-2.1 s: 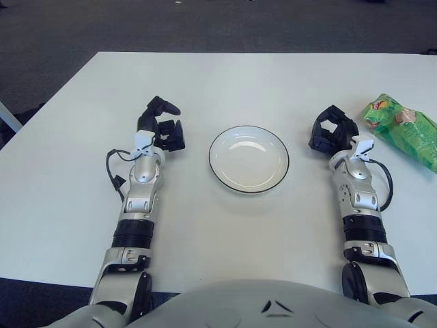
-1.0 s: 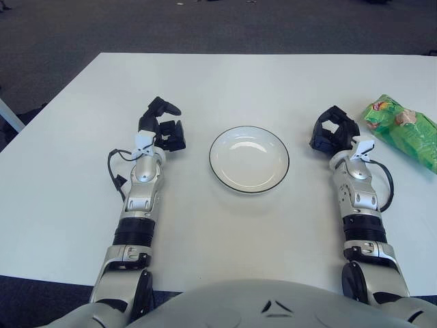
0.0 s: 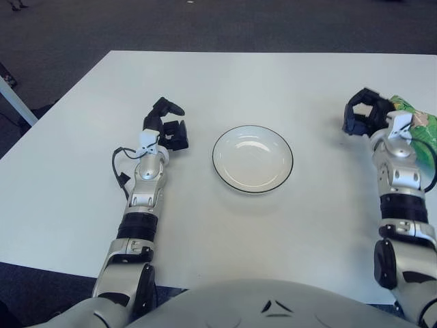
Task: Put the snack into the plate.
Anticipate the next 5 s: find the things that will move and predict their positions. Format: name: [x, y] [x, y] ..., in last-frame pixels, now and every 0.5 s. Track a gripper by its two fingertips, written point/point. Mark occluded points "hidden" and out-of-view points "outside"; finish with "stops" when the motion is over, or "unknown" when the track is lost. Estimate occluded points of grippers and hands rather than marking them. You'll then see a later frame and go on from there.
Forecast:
left gripper: [183, 121]/[184, 114] [184, 121]/[185, 113] [184, 120]/[185, 113] [184, 119]/[185, 112] [183, 119]/[184, 111] [182, 119]/[183, 112] [180, 120]/[181, 114] [176, 121]/[177, 115] stops
right gripper: [348, 106]/[350, 102] [364, 82]/[367, 78] [381, 56]/[385, 52] [397, 47]/[405, 40] [407, 76]/[422, 61] [418, 99]/[433, 77] [412, 108]/[429, 83] [398, 113]/[417, 88] [391, 118]/[410, 94] [386, 124]/[404, 102] [389, 127]/[406, 107]

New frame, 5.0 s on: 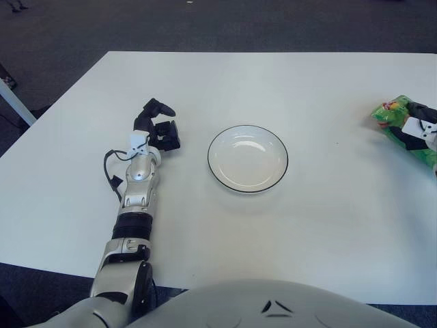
green chip bag: [414, 132] [413, 130] [413, 128] [409, 126] [393, 123] [383, 109] [374, 88] [347, 67] [309, 60] [290, 69] [278, 78]
right gripper: [389, 127]/[406, 107] [393, 130]/[410, 112] [396, 133]/[414, 117] [395, 134]/[411, 119] [377, 129]/[386, 111] [367, 113]/[373, 92] [359, 91]/[364, 67] [334, 74]/[334, 47] [304, 70]/[299, 45] [292, 79]/[284, 55] [284, 87]/[273, 65]

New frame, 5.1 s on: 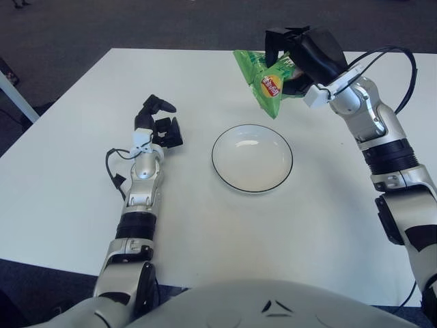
green chip bag: [275, 79] [259, 100] [258, 118] [262, 136] [267, 149] [270, 160] [270, 162] [273, 157] [275, 154] stops
left gripper: [175, 118]/[175, 111] [175, 118]/[176, 111] [175, 119]/[177, 112] [175, 119]/[176, 113] [175, 119]/[176, 113] [176, 119]/[177, 113] [178, 120]/[178, 113] [178, 120]/[179, 113] [178, 120]/[179, 113] [178, 120]/[180, 113] [183, 121]/[184, 114]
right gripper: [282, 89]/[270, 67] [272, 108]/[254, 89] [274, 125]/[250, 109] [278, 143]/[251, 128] [282, 158]/[255, 142] [286, 172]/[261, 156] [289, 179]/[257, 159] [291, 176]/[255, 154] [299, 166]/[256, 142] [316, 141]/[265, 116] [331, 107]/[276, 90]

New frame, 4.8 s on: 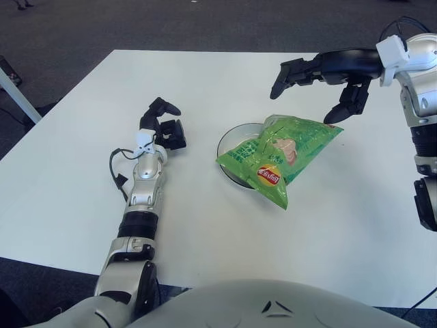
left gripper: [179, 120]/[180, 113] [188, 121]/[190, 114] [191, 121]/[193, 114] [193, 121]/[196, 115] [194, 124]/[197, 118] [193, 126]/[197, 120] [192, 125]/[195, 119] [191, 124]/[194, 118] stops
right gripper: [325, 122]/[272, 98] [340, 84]/[281, 77] [350, 72]/[305, 49] [348, 58]/[329, 28] [352, 55]/[353, 29] [364, 64]/[378, 42] [377, 62]/[393, 38] [389, 60]/[408, 34] [372, 73]/[384, 63] [364, 98]/[384, 76] [349, 119]/[363, 108]

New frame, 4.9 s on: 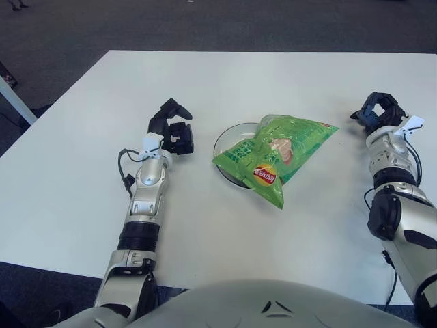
right gripper: [351, 117]/[365, 106] [343, 128]/[354, 115] [348, 122]/[352, 118] [341, 124]/[344, 122] [338, 126]/[341, 123] [335, 127]/[339, 124] [331, 128]/[335, 125] [332, 125]/[335, 124] [333, 122]/[337, 122] stops

